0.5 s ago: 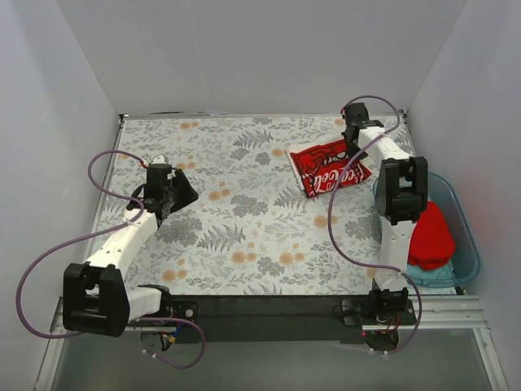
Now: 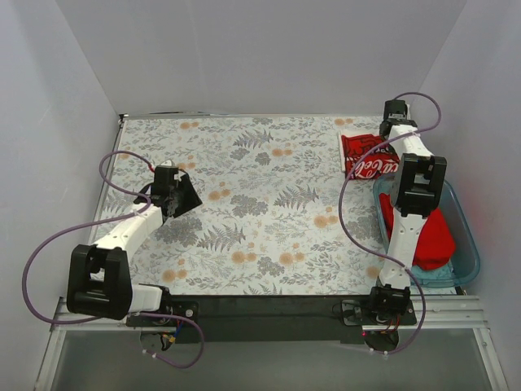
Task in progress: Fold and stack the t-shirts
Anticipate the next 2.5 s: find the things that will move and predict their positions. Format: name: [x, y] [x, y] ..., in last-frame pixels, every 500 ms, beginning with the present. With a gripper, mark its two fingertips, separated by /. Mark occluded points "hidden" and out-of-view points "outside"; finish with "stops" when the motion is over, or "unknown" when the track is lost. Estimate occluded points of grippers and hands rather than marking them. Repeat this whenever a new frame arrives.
folded red and white Coca-Cola t-shirt: [375, 155] [390, 155] stops
robot's left gripper: [189, 208]/[201, 201] [190, 210]/[201, 204] [185, 203]/[201, 195] [159, 184]/[182, 169] [143, 208]/[170, 189] [150, 214]/[176, 196]
robot's right gripper: [409, 154]/[409, 154] [416, 153]/[427, 152] [417, 122]/[443, 127] [419, 145]/[460, 153] [407, 192]/[445, 198] [397, 196]/[433, 201]

